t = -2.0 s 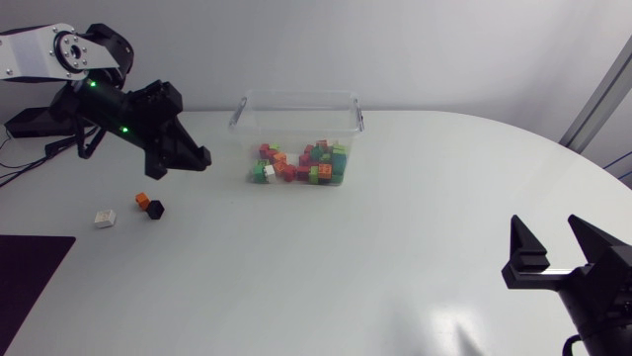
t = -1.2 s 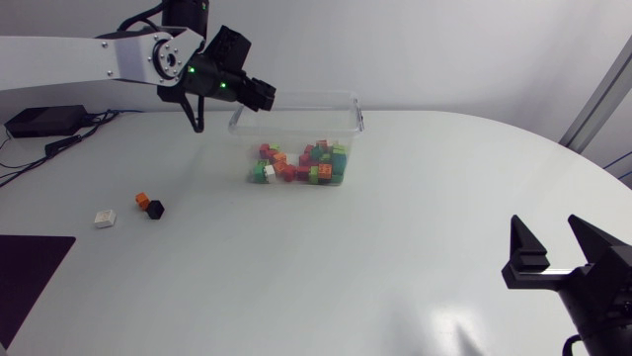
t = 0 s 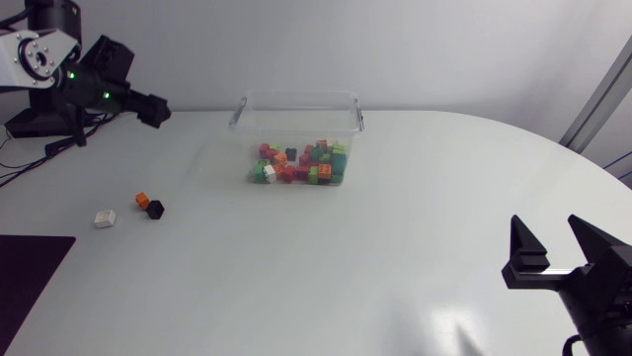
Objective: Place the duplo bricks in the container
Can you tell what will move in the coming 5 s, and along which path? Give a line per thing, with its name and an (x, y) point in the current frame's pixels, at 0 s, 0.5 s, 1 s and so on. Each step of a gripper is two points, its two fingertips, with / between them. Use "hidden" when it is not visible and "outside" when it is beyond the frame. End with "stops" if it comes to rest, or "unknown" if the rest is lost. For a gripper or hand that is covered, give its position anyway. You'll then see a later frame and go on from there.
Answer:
white duplo brick: (105, 219) (105, 219) (105, 219) (105, 219) (105, 219) (104, 216) (152, 144) (242, 120) (266, 110) (279, 151) (281, 161)
robot's left gripper: (138, 104)/(174, 119) (63, 172)/(100, 181) (77, 223)/(114, 219) (86, 227)/(121, 222) (101, 222)/(120, 219) (101, 218)/(114, 216) (158, 161)/(169, 163) (241, 121)/(252, 126) (260, 105)/(272, 110) (175, 77)/(207, 93) (124, 157)/(146, 176)

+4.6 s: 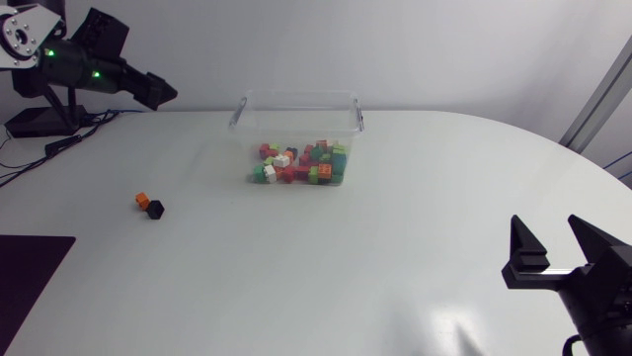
orange duplo brick: (143, 201) (143, 201) (143, 201) (147, 193) (166, 156) (208, 124) (268, 106) (286, 118) (281, 150) stops
robot's left gripper: (149, 84)/(182, 101) (124, 166)/(142, 186) (132, 187)/(140, 209) (144, 195)/(149, 209) (140, 168)/(144, 177) (211, 125)/(217, 134) (262, 108)/(271, 115) (280, 95)/(293, 103) (184, 69)/(214, 93) (138, 169)/(163, 188) (136, 200)/(165, 204)

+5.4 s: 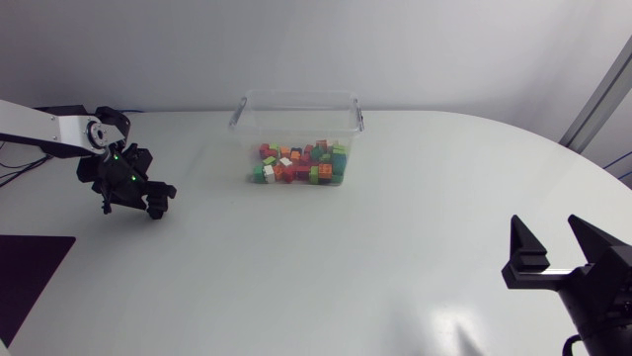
black duplo brick: (155, 210) (156, 210) (195, 151) (264, 119) (282, 95) (298, 150) stops
robot's left gripper: (148, 210)/(170, 212) (157, 216)/(166, 216) (191, 155)/(200, 158) (260, 121)/(268, 125) (277, 89)/(286, 93) (242, 69)/(273, 85) (135, 77)/(177, 91) (90, 118)/(138, 130) (93, 163)/(144, 176) (109, 192)/(159, 209) (91, 207)/(146, 217)

